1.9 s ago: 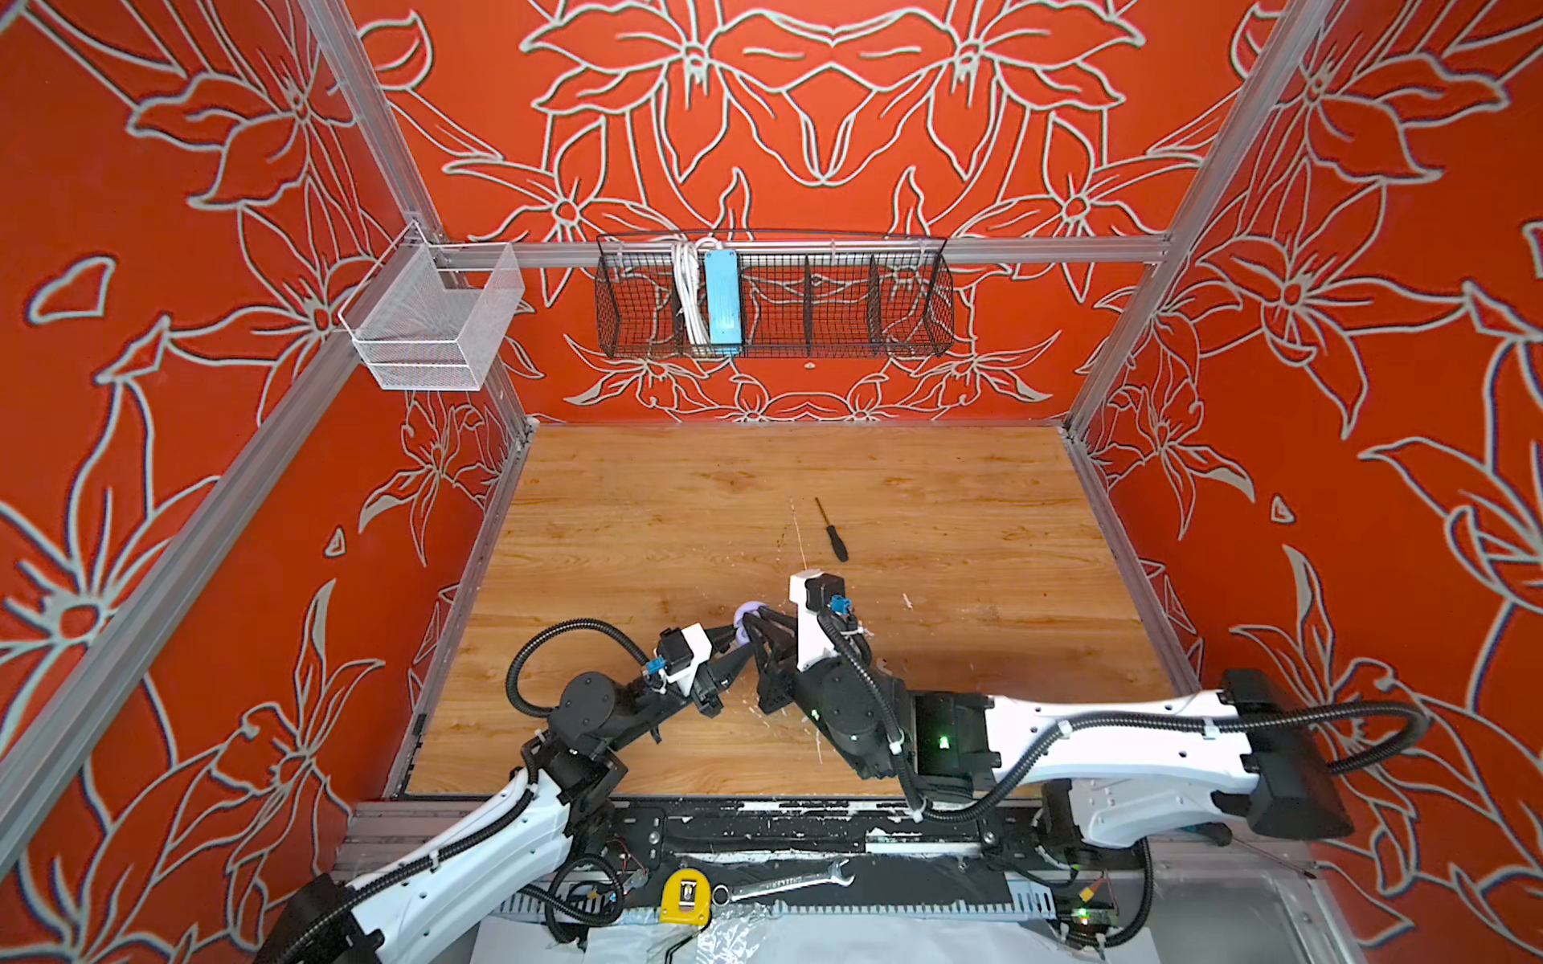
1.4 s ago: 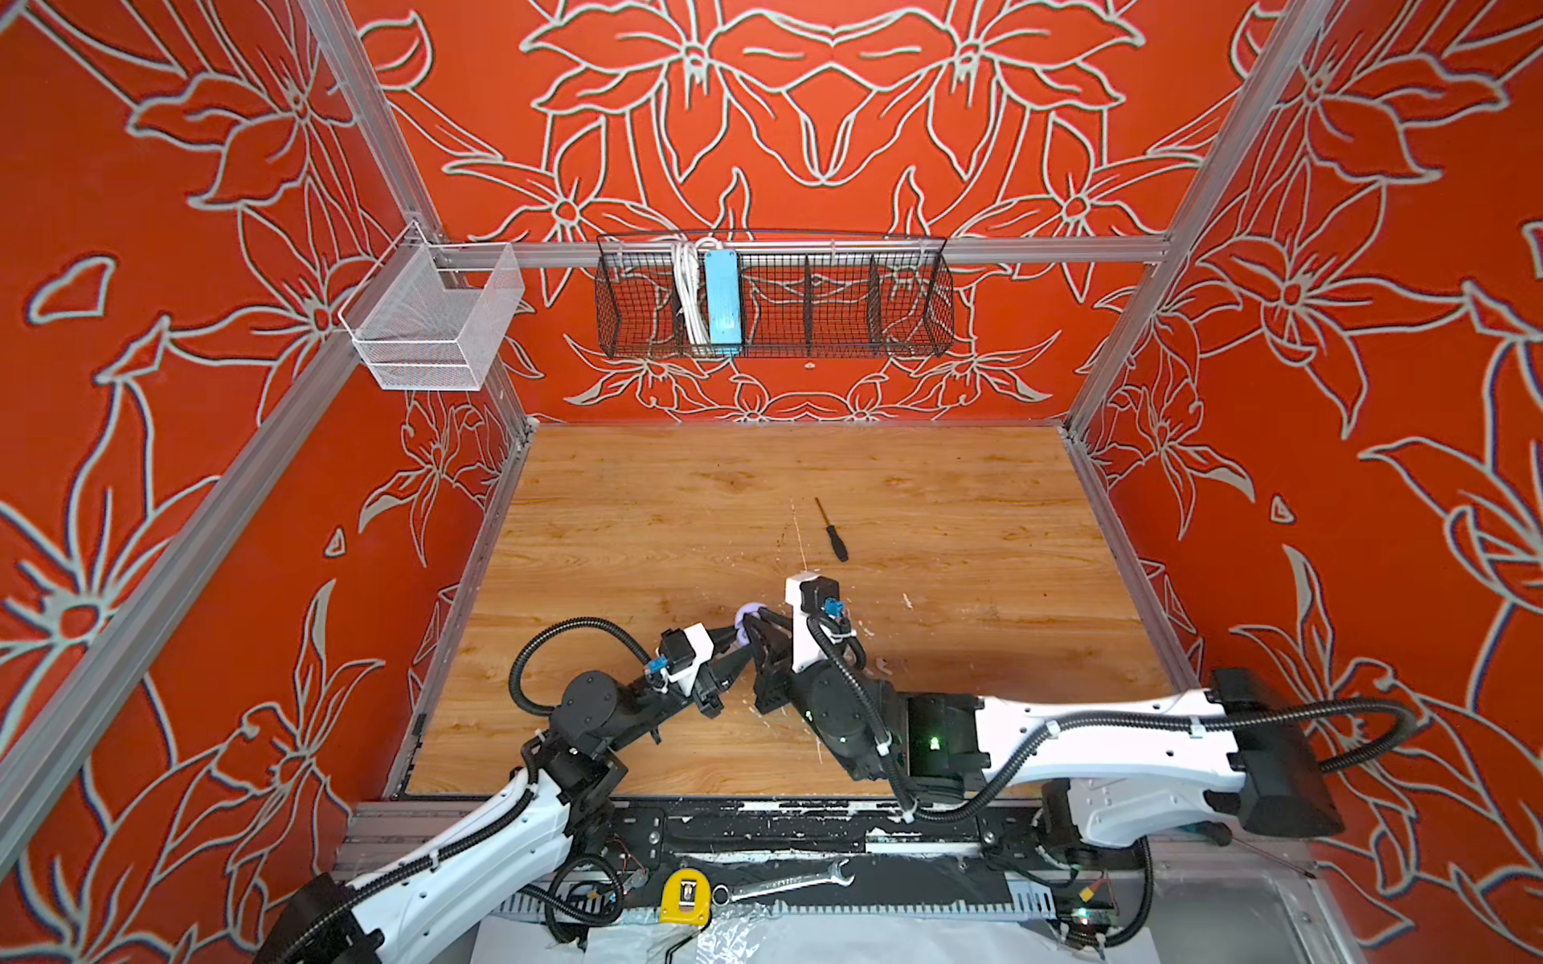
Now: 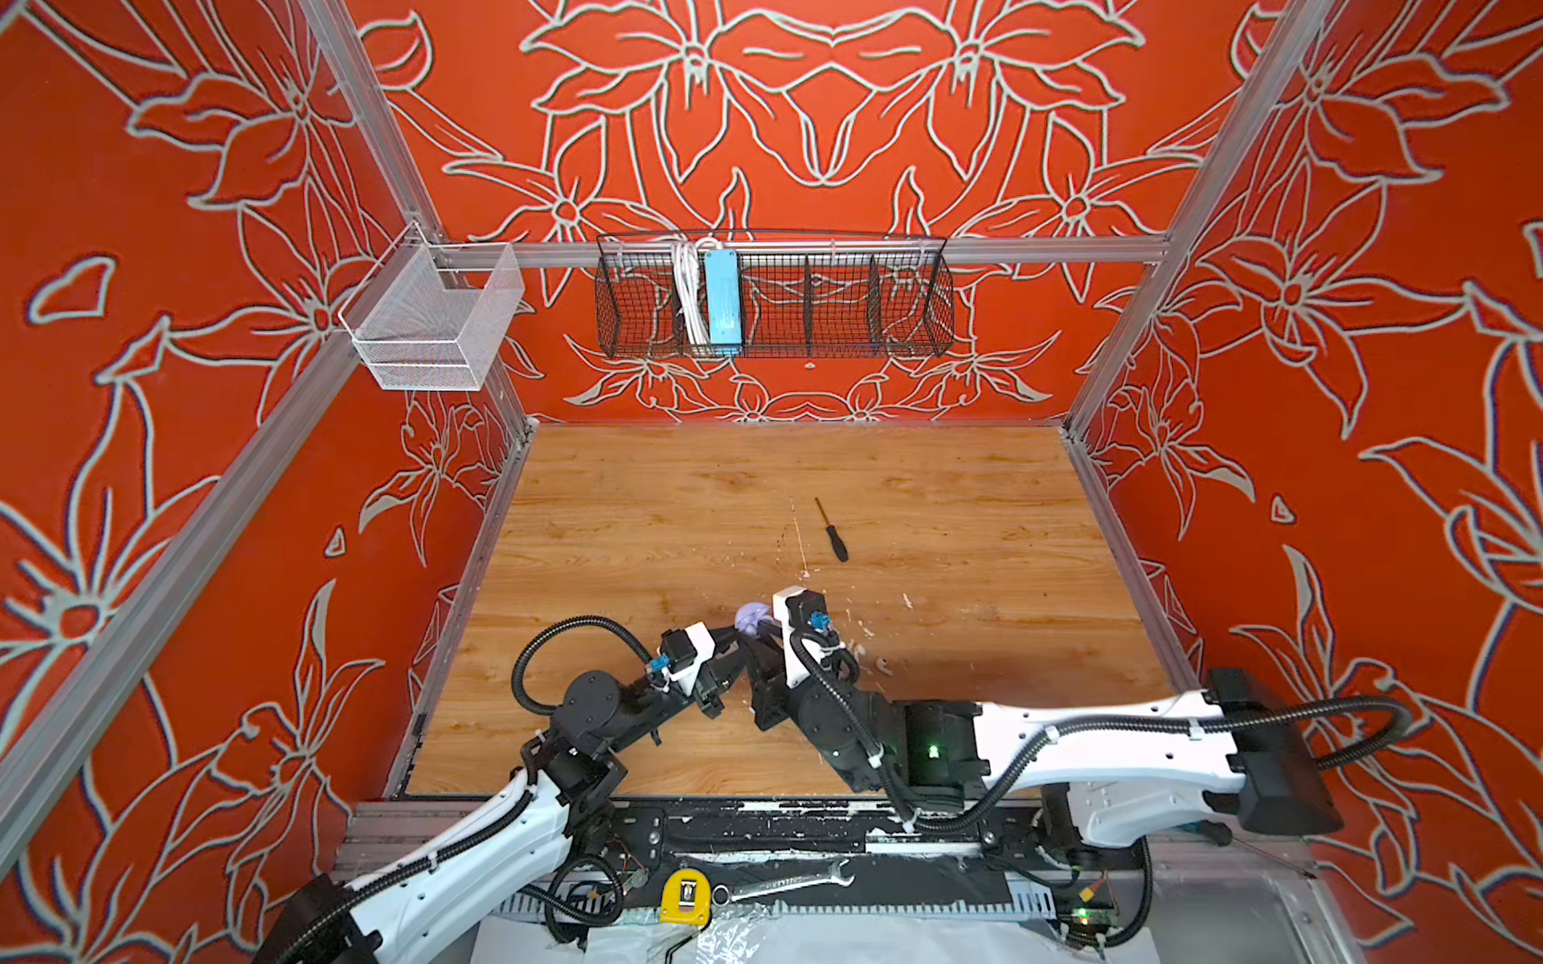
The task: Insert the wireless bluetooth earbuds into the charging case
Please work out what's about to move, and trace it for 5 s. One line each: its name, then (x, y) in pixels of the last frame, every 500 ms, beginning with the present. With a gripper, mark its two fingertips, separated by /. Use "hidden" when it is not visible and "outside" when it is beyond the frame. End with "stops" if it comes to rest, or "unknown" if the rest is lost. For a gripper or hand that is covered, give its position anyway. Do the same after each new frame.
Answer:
purple charging case: (752, 619) (759, 615) (769, 605) (758, 595) (753, 593) stops
left gripper: (743, 627)/(757, 639) (750, 619)/(769, 631) (759, 610)/(781, 622) (749, 602)/(770, 612) (744, 600)/(765, 610) stops
right gripper: (745, 639)/(764, 619) (801, 624)/(832, 612) (849, 656)/(863, 651) (820, 679)/(835, 674) (812, 675)/(828, 669) (816, 683)/(831, 675) (812, 684)/(826, 677) stops

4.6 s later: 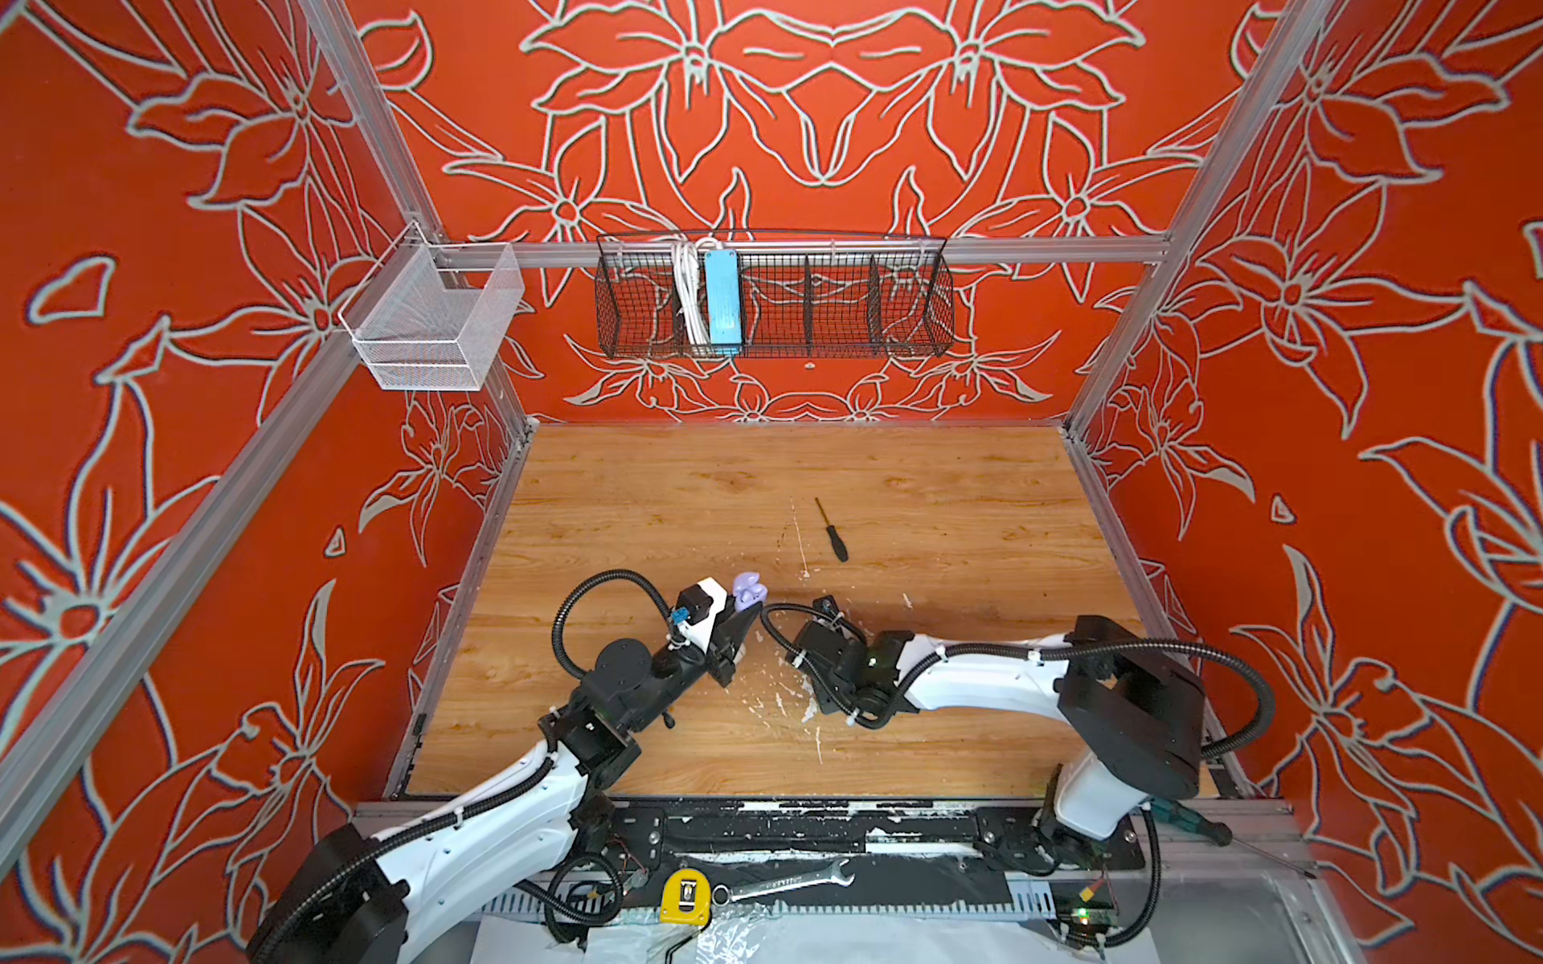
purple charging case: (750, 588) (748, 588) (751, 590) (755, 593) (764, 598) (759, 607) (759, 624) (755, 629) stops
left gripper: (740, 595)/(762, 605) (738, 595)/(760, 605) (741, 598)/(763, 607) (745, 600)/(767, 610) (755, 605)/(776, 617) (752, 615)/(774, 627) (752, 629)/(774, 643) (750, 634)/(771, 648) stops
right gripper: (808, 677)/(820, 672) (808, 677)/(818, 672) (818, 676)/(827, 671) (829, 675)/(839, 670) (829, 624)/(837, 617) (800, 619)/(808, 610) (781, 612)/(791, 602) (764, 617)/(774, 605) stops

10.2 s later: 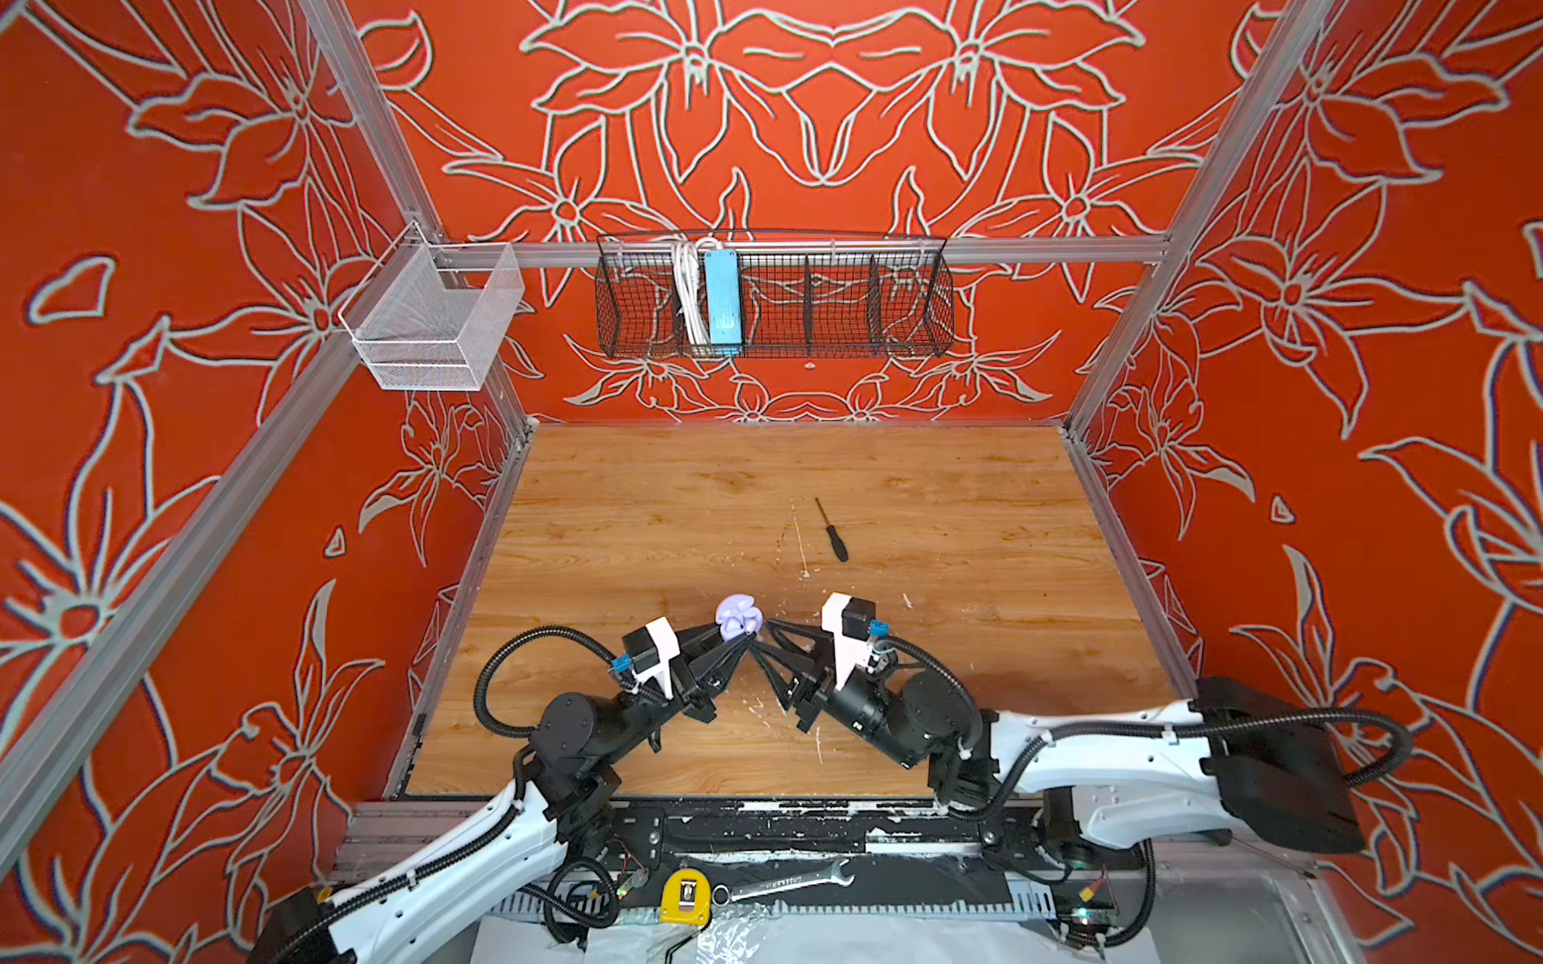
purple charging case: (738, 615) (738, 617) (738, 617) (738, 617) (743, 617) (770, 621) (802, 634) (809, 650) stops
left gripper: (730, 622)/(752, 636) (730, 624)/(752, 636) (730, 624)/(752, 636) (730, 624)/(752, 636) (735, 624)/(757, 637) (763, 626)/(784, 641) (795, 636)/(811, 654) (801, 652)/(816, 672) stops
right gripper: (750, 641)/(767, 619) (750, 646)/(776, 617) (747, 633)/(771, 606) (749, 622)/(773, 600) (774, 614)/(799, 593) (853, 579)/(880, 565) (854, 577)/(882, 562) (831, 591)/(855, 571) (817, 607)/(837, 585) (804, 625)/(818, 601) (807, 623)/(821, 599)

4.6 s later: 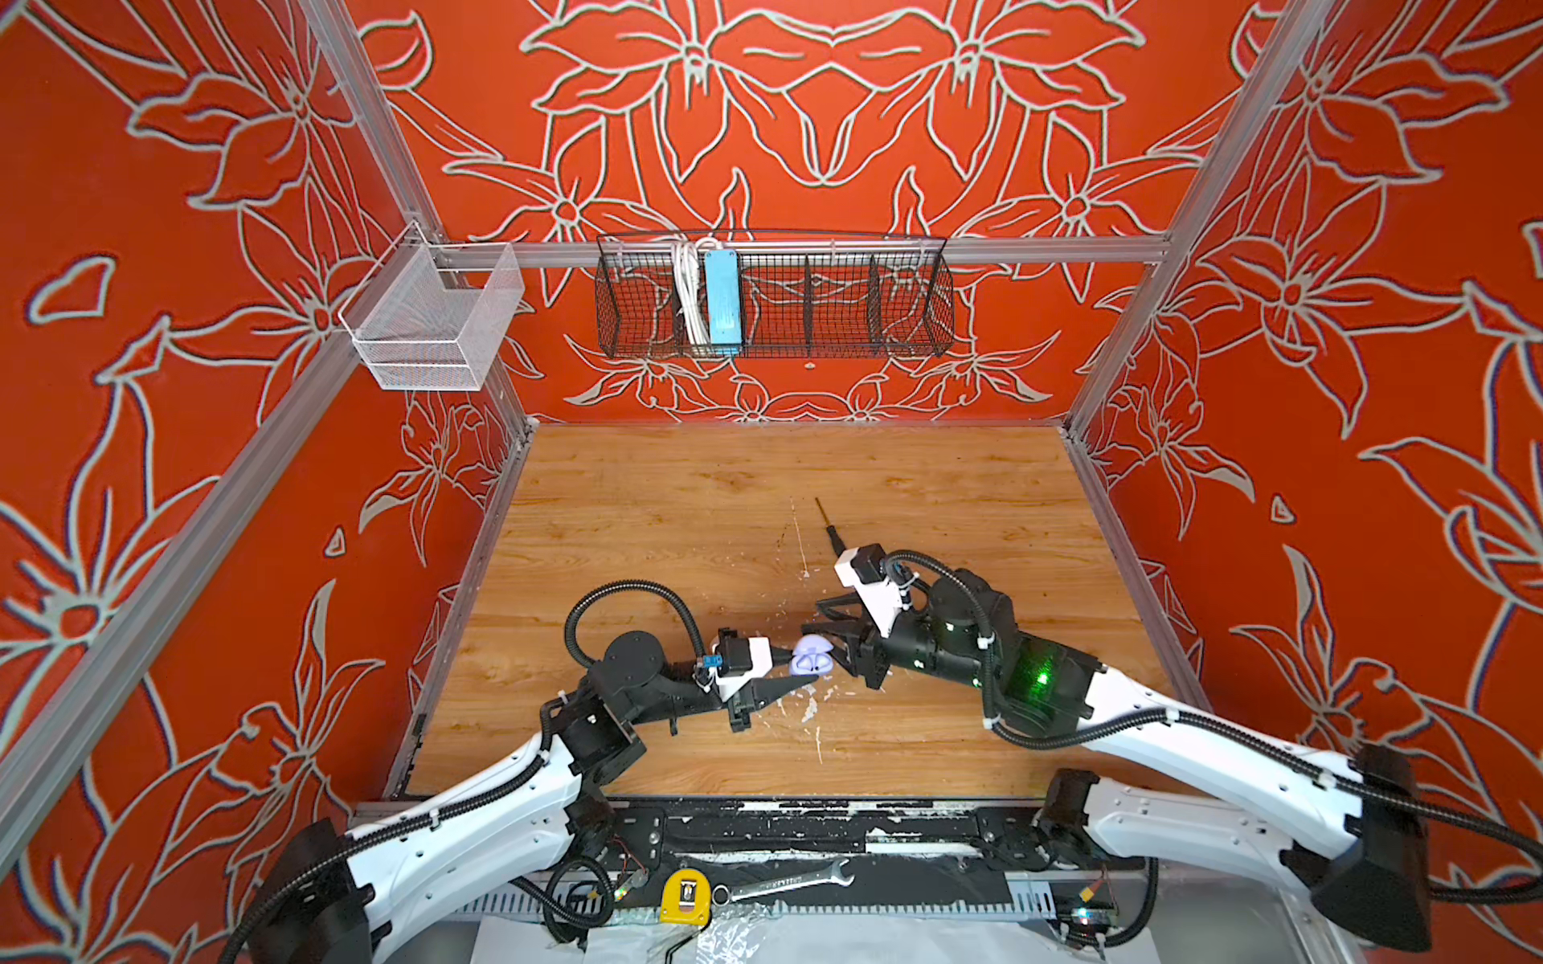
purple charging case: (813, 656) (815, 653) (810, 641) (806, 619) (769, 566) (727, 580) (714, 594) (715, 595) hidden hidden hidden
left gripper: (805, 656)/(820, 677) (808, 653)/(825, 675) (803, 638)/(821, 655) (797, 615)/(816, 631) (761, 563)/(776, 578) (723, 571)/(733, 587) (713, 582)/(717, 602) (719, 577)/(705, 608) (701, 570)/(686, 606) (668, 564)/(668, 600) (643, 560)/(655, 596)
right gripper: (803, 627)/(817, 602) (808, 622)/(822, 598) (814, 614)/(833, 589) (829, 598)/(855, 574) (844, 581)/(873, 573) (848, 578)/(875, 574) (847, 580)/(874, 574) (843, 578)/(871, 572) (810, 596)/(836, 587) (758, 631)/(779, 615) (715, 658)/(733, 636)

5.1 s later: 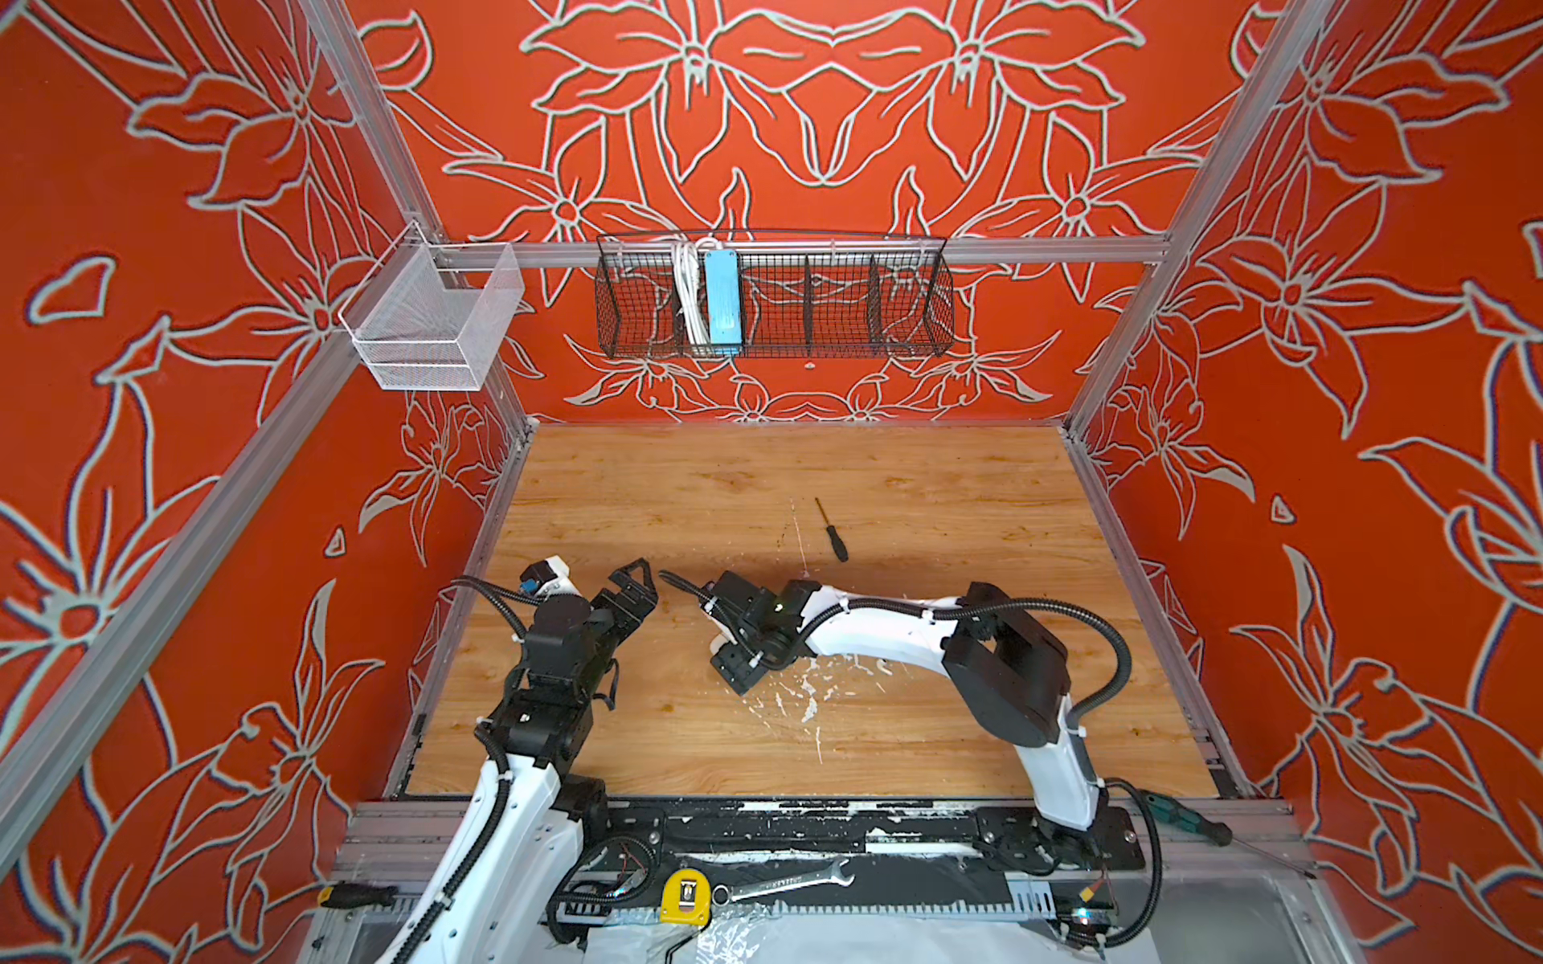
white charging case: (726, 648) (726, 648) hidden hidden (774, 615) (803, 600) (826, 592) stops
left gripper: (644, 562)/(656, 598) (645, 560)/(658, 596) (648, 561)/(658, 595) (651, 562)/(660, 594) (675, 550)/(671, 584) (733, 542)/(725, 564) (774, 551)/(779, 569) (802, 567)/(815, 596) (826, 583)/(838, 616) stops
right gripper: (714, 658)/(733, 636) (714, 656)/(733, 636) (714, 654)/(733, 636) (717, 653)/(734, 636) (746, 639)/(766, 617) (795, 617)/(816, 592) (817, 611)/(840, 584) stops

